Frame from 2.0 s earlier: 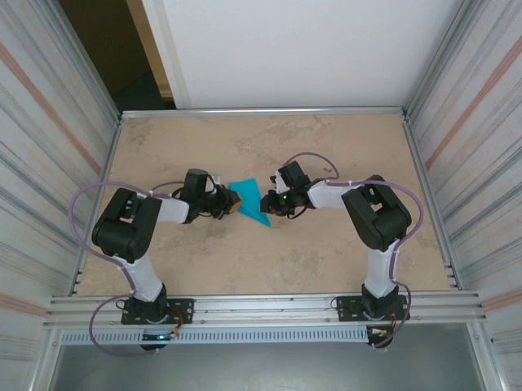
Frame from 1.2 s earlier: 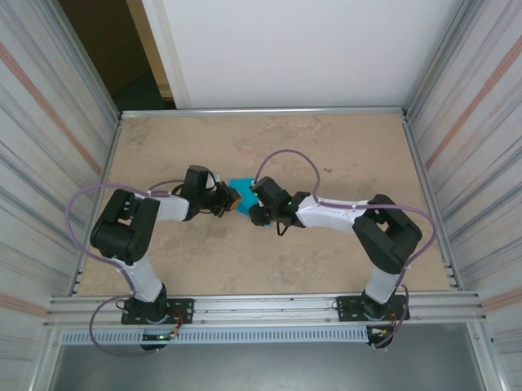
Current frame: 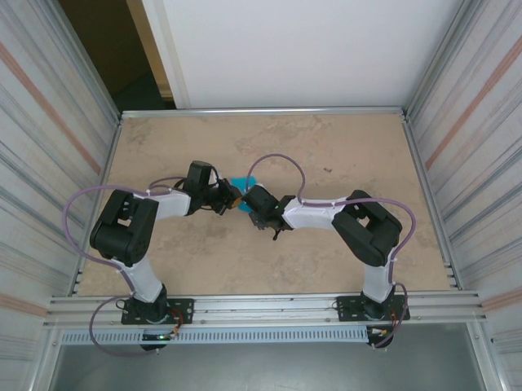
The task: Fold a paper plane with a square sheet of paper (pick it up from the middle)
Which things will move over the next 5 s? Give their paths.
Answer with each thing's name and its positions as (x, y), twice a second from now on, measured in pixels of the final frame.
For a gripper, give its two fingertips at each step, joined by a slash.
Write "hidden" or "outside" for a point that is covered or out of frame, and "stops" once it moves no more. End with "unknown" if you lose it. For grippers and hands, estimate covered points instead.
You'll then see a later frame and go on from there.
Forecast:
robot's left gripper: (243, 198)/(244, 197) (243, 199)/(244, 198) (242, 199)/(244, 196) (224, 193)/(228, 184) (235, 206)/(241, 198) (247, 211)/(254, 203) (250, 206)/(258, 200) (250, 209)/(259, 203) stops

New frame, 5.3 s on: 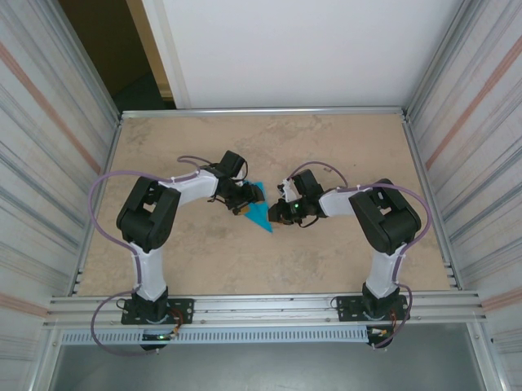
robot's left gripper: (249, 212)/(262, 205) (250, 210)/(263, 203) (252, 194)/(261, 189) (259, 202)/(262, 200) (262, 206)/(264, 204) stops

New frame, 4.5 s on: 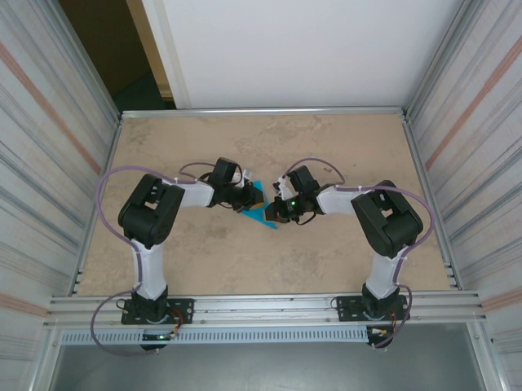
robot's left gripper: (264, 204)/(266, 202) (264, 203)/(266, 202) (264, 204)/(266, 202) (264, 204)/(266, 202) (265, 203)/(267, 201) (263, 201)/(265, 200) (263, 201)/(265, 200) (263, 201)/(265, 200) (263, 201)/(265, 200) (263, 200)/(266, 198) (258, 195)/(260, 194)

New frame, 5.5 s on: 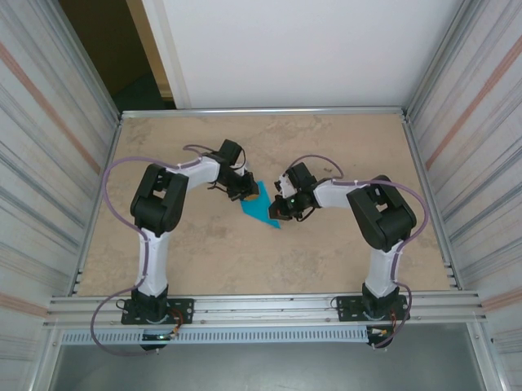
folded blue paper: (257, 202) (257, 202) (257, 202) (257, 202) (257, 202) (259, 203) (259, 203) (259, 202) (260, 181) (258, 160) (257, 154)
robot's left gripper: (255, 197)/(257, 196) (255, 197)/(257, 196) (255, 198)/(258, 196) (256, 197)/(259, 196) (242, 186)/(246, 184) (229, 174)/(235, 170) (222, 192)/(231, 184) (222, 189)/(231, 181) (225, 177)/(233, 168) (255, 168)/(260, 165) (259, 166)/(264, 163)
robot's right gripper: (269, 217)/(269, 217) (282, 233)/(282, 233) (270, 213)/(271, 213) (271, 218)/(272, 218) (271, 218)/(272, 218) (269, 211)/(275, 212) (267, 192)/(274, 194) (262, 198)/(265, 198) (264, 179)/(265, 179) (264, 152)/(264, 153) (263, 148)/(263, 148)

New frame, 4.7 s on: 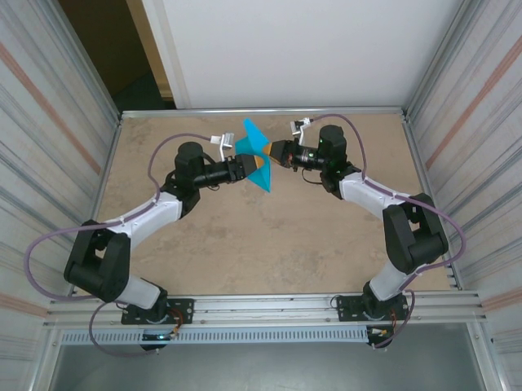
folded blue paper: (255, 155) (258, 154) (260, 153) (258, 152) (249, 152) (230, 162) (219, 174) (227, 181) (236, 188) (242, 192) (242, 190)
robot's left gripper: (259, 166)/(263, 163) (260, 166)/(265, 163) (263, 164)/(266, 163) (264, 163)/(265, 162) (255, 169)/(256, 169) (236, 169)/(238, 170) (224, 188)/(226, 189) (229, 197)/(231, 199) (237, 199)/(245, 205) (240, 198)/(256, 199) (230, 197)/(244, 195)
robot's right gripper: (263, 149)/(263, 149) (263, 147)/(263, 147) (265, 146)/(265, 146) (266, 146)/(267, 148) (293, 146)/(299, 152) (310, 169)/(322, 175) (320, 173)/(332, 181) (319, 175)/(331, 183) (318, 177)/(330, 185) (314, 177)/(327, 186) (307, 182)/(320, 191)

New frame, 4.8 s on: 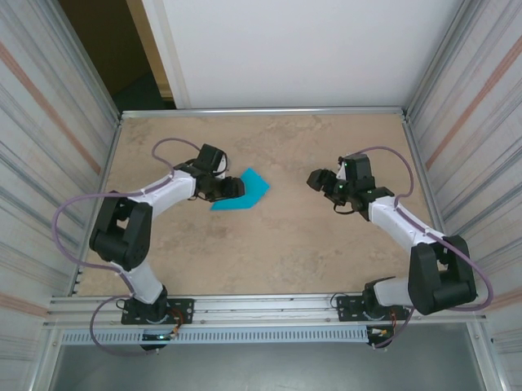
folded blue paper: (243, 191) (241, 189) (239, 188) (259, 201) (262, 202) (261, 202) (260, 202) (259, 202) (264, 195) (271, 192) (273, 193)
robot's left gripper: (228, 196)/(242, 193) (227, 195)/(241, 192) (226, 194)/(238, 189) (248, 210)/(256, 204) (251, 213)/(257, 207) (251, 213)/(256, 207) (251, 212)/(256, 205) (250, 211)/(255, 203) (248, 211)/(253, 202) (254, 206)/(266, 206) (261, 206)/(271, 216)
robot's right gripper: (309, 180)/(322, 189) (303, 186)/(316, 194) (295, 188)/(308, 197) (283, 197)/(294, 207) (274, 212)/(280, 218) (273, 212)/(276, 215) (269, 209)/(273, 212) (265, 209)/(268, 213) (269, 205)/(269, 206) (279, 198)/(280, 198) (279, 199)/(279, 199)

